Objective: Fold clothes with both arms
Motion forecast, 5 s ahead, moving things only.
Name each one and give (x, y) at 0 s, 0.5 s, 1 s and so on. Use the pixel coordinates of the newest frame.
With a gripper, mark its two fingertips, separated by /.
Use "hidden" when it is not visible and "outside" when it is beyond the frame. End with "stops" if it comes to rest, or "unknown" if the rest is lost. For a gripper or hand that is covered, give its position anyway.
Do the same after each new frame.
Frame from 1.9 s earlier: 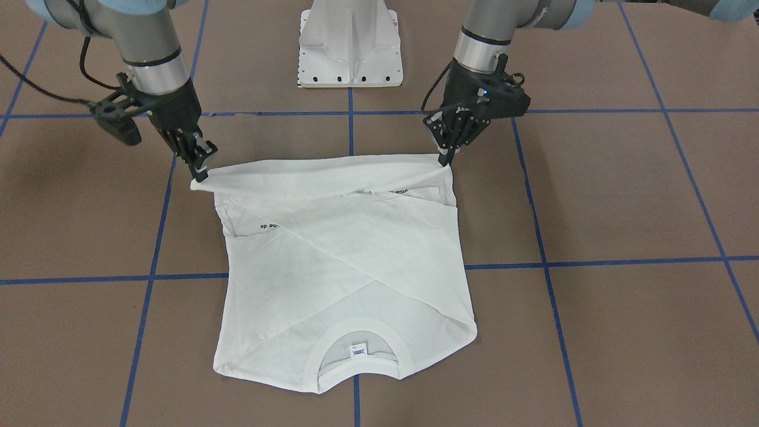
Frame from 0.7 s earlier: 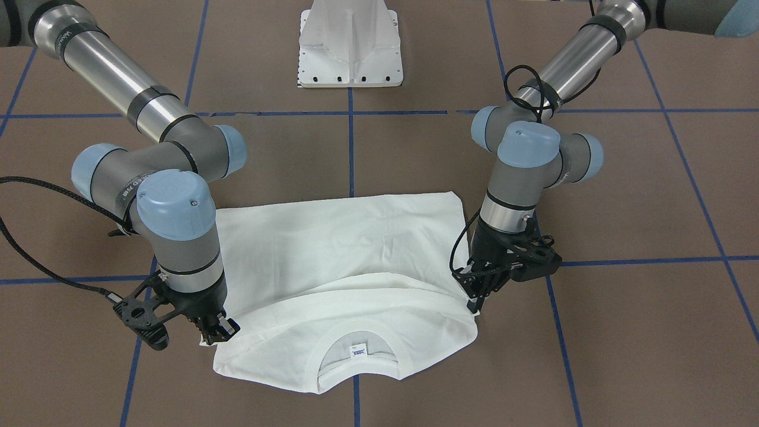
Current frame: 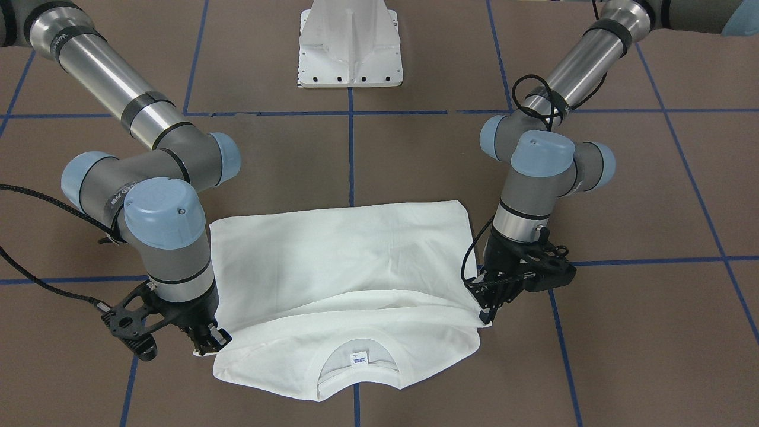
white T-shirt: (345, 297) (349, 299) (351, 300) (351, 300) (351, 300) (349, 299) (347, 297) (336, 282) (311, 243) (285, 203) (268, 176)
robot's left gripper: (485, 321)/(485, 321) (499, 328)/(499, 328) (511, 327)/(496, 331) (516, 327)/(499, 331) (517, 319)/(498, 323) (518, 317)/(499, 320) (518, 316)/(499, 319) (512, 309)/(493, 312) (496, 253)/(476, 251) (471, 181)/(442, 176) (428, 145)/(400, 148)
robot's right gripper: (204, 348)/(204, 348) (202, 350)/(201, 349) (208, 359)/(195, 347) (212, 301)/(192, 283) (225, 250)/(205, 231) (237, 238)/(217, 219) (234, 230)/(228, 223) (220, 195)/(219, 195) (224, 101)/(223, 101) (233, 46)/(227, 42) (236, 99)/(216, 83)

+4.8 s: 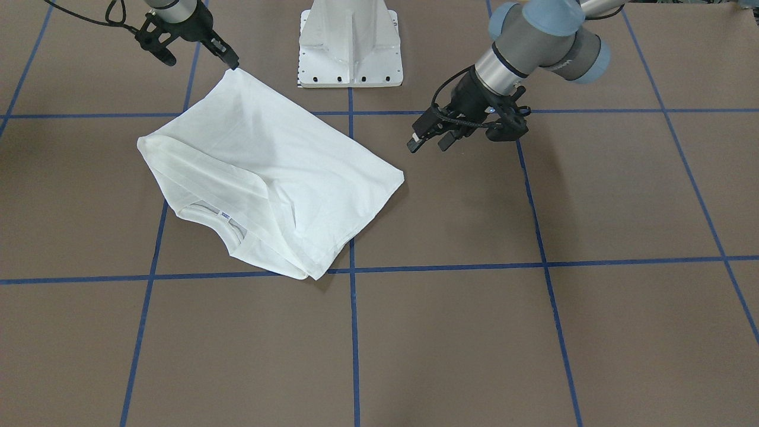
white T-shirt: (268, 176) (268, 176) (268, 176) (268, 176) (297, 206) (328, 238) (346, 258) (350, 263) stops
robot's left gripper: (439, 150)/(410, 151) (410, 148)/(382, 154) (405, 163)/(380, 168) (398, 174)/(380, 179) (404, 202)/(404, 202) (445, 288)/(444, 288) (434, 358)/(433, 358) (446, 348)/(421, 353) (464, 312)/(438, 314) (474, 303)/(448, 304) (476, 302)/(451, 303)
robot's right gripper: (235, 65)/(219, 52) (211, 164)/(183, 148) (181, 192)/(152, 175) (178, 196)/(149, 178) (178, 198)/(149, 180) (179, 198)/(150, 180) (199, 196)/(170, 180) (248, 181)/(215, 170) (299, 157)/(264, 152) (314, 151)/(285, 154) (314, 152)/(290, 159)

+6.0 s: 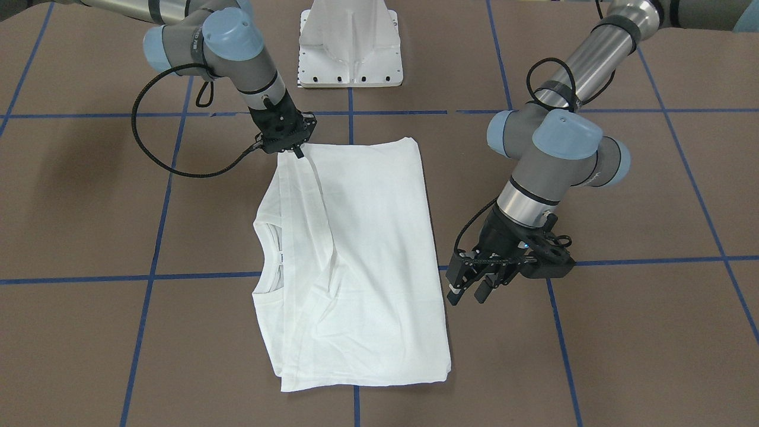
robot's left gripper: (477, 301)/(451, 303) (473, 297)/(447, 299) (468, 293)/(442, 295) (467, 292)/(440, 293) (476, 282)/(450, 282) (480, 278)/(454, 278) (479, 276)/(453, 276) (479, 276)/(453, 275) (479, 275)/(453, 275) (478, 275)/(453, 274) (456, 225)/(435, 225)
robot's right gripper: (300, 156)/(300, 156) (287, 151)/(287, 151) (269, 148)/(268, 149) (285, 141)/(264, 143) (289, 154)/(261, 140) (294, 158)/(274, 138) (298, 165)/(278, 143) (296, 166)/(277, 146) (293, 164)/(285, 155) (293, 158)/(293, 157) (293, 149)/(292, 149)

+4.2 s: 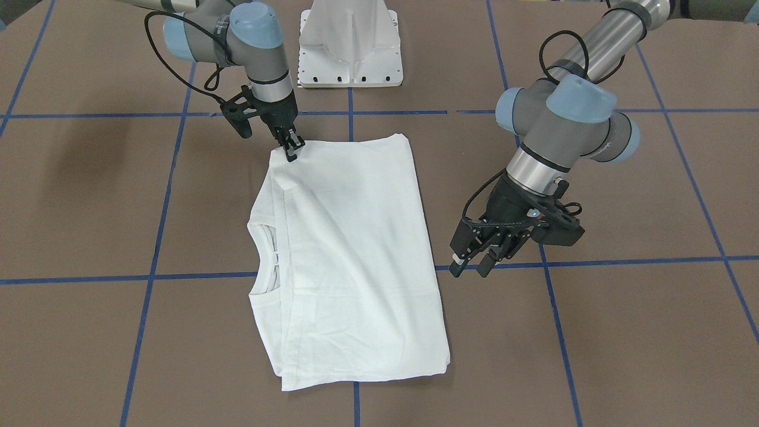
white T-shirt: (349, 263) (347, 260) (346, 256) (345, 254) (345, 253) (345, 252) (343, 242) (340, 229) (339, 183) (338, 179) (336, 202)
robot's left gripper: (479, 275)/(453, 275) (476, 271)/(451, 272) (446, 197)/(425, 198) (419, 150)/(400, 154) (414, 141)/(396, 145) (406, 135)/(395, 138) (397, 134)/(397, 134) (399, 113)/(399, 113) (395, 64)/(395, 64) (382, 70)/(381, 70) (392, 147)/(391, 147)
robot's right gripper: (292, 161)/(289, 158) (294, 157)/(293, 156) (293, 147)/(292, 146) (292, 141)/(291, 140) (293, 140)/(292, 140) (293, 140)/(293, 139) (293, 139)/(292, 138) (296, 120)/(295, 120) (300, 80)/(299, 79) (285, 86)/(284, 85) (277, 155)/(276, 154)

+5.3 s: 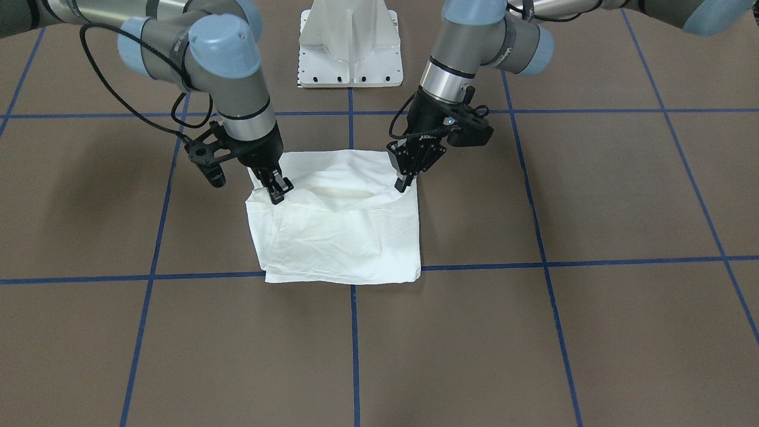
robot's left gripper: (400, 190)/(399, 190) (425, 260)/(418, 262) (455, 271)/(423, 275) (522, 258)/(486, 250) (674, 234)/(632, 218) outside/(725, 192) outside/(746, 178) outside outside outside outside
robot's right gripper: (277, 197)/(276, 196) (281, 283)/(268, 272) (235, 313)/(199, 289) (113, 285)/(71, 273) outside outside outside outside outside outside outside

